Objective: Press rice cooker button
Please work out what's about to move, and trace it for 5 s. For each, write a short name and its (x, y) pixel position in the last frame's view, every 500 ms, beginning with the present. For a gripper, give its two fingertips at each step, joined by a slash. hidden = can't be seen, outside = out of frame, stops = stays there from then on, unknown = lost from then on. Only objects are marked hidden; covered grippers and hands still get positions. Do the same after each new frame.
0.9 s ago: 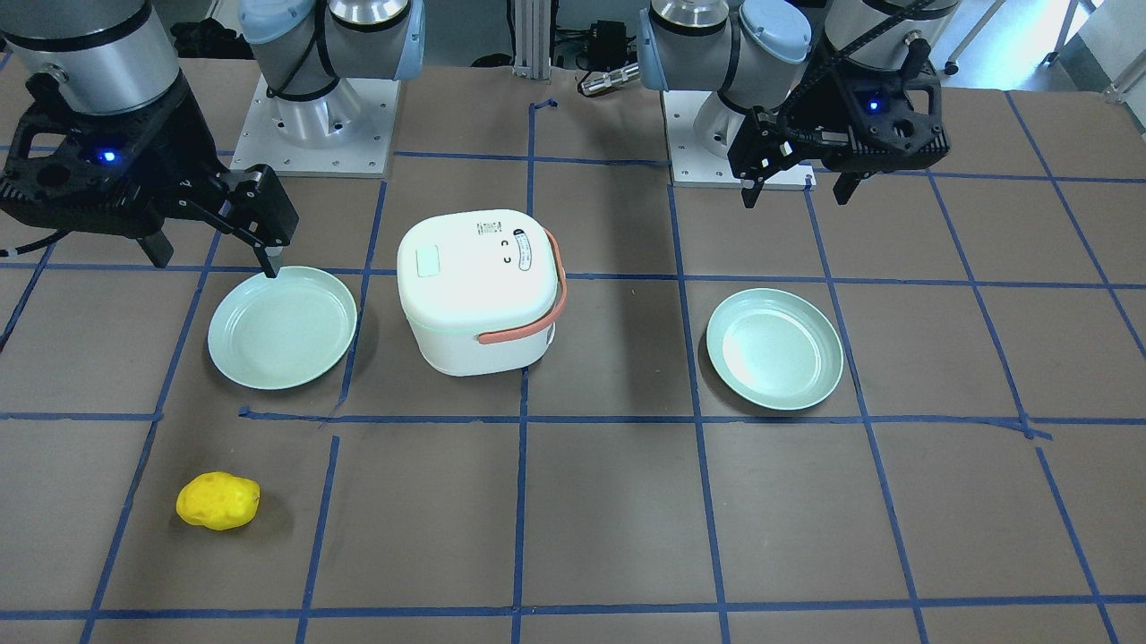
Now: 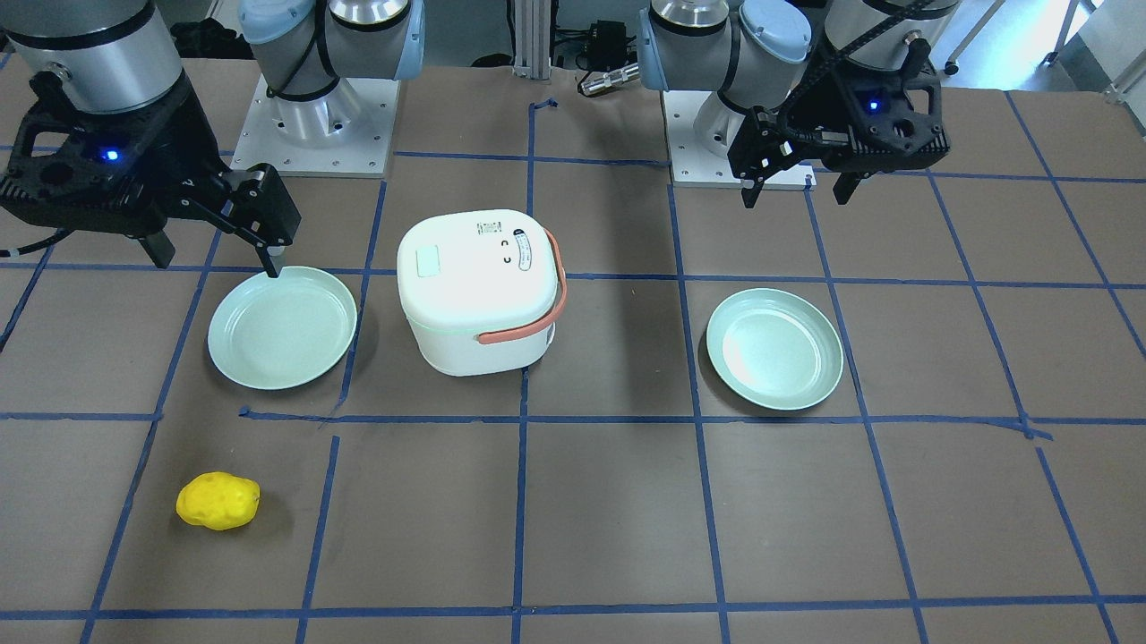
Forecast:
robot's right gripper: (273, 270)/(172, 260) (272, 274)/(193, 266) (274, 274)/(241, 271) (319, 269)/(311, 268) (404, 262)/(403, 262) (431, 256)/(430, 256) (424, 258)/(423, 258) (421, 260)/(420, 260) (415, 257)/(362, 253) (318, 260)/(226, 249) (283, 265)/(187, 254)

